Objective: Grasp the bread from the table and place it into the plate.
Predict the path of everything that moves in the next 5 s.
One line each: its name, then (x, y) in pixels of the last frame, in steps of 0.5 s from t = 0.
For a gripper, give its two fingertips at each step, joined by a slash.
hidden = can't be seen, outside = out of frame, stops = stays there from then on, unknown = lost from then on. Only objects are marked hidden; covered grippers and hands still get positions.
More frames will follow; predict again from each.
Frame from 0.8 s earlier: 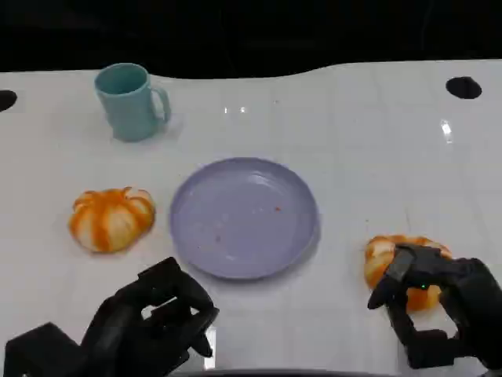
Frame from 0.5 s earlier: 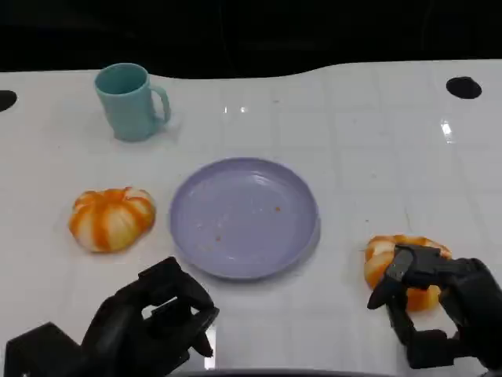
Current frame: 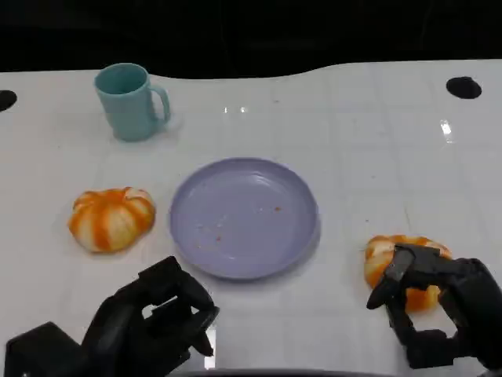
orange-striped bread roll: (408, 272) (408, 272) (408, 272) (408, 272) (408, 272) (408, 272) (403, 268) (394, 258) (382, 240) (372, 227) (325, 194)
left gripper: (217, 309)/(211, 355) (218, 310)/(211, 355) (218, 310)/(211, 356) (220, 306)/(213, 351) (224, 307)/(217, 353) (225, 306)/(218, 352) (226, 308)/(218, 354) (228, 309)/(221, 355) stops
right gripper: (389, 298)/(369, 307) (382, 302)/(358, 257) (392, 312)/(357, 218) (408, 331)/(355, 228) (415, 319)/(361, 229) (416, 313)/(367, 235) (405, 302)/(363, 243) (389, 287)/(358, 240) (373, 273)/(355, 234) (364, 263)/(347, 220) (317, 233)/(300, 188)

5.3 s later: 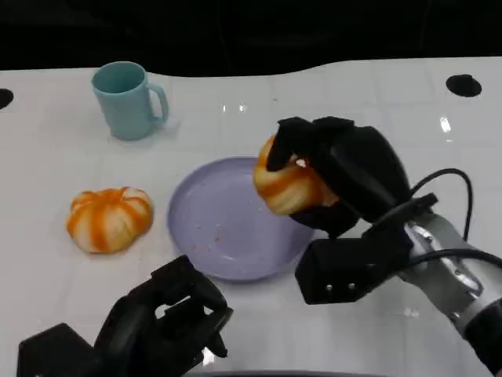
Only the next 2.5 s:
orange-striped bread roll: (296, 174) (260, 192) (218, 230) stops
right gripper: (289, 214)/(271, 168) (260, 225)/(237, 171) (255, 235)/(227, 152) (291, 254)/(264, 159) (348, 265)/(323, 236) (393, 311)/(371, 317)

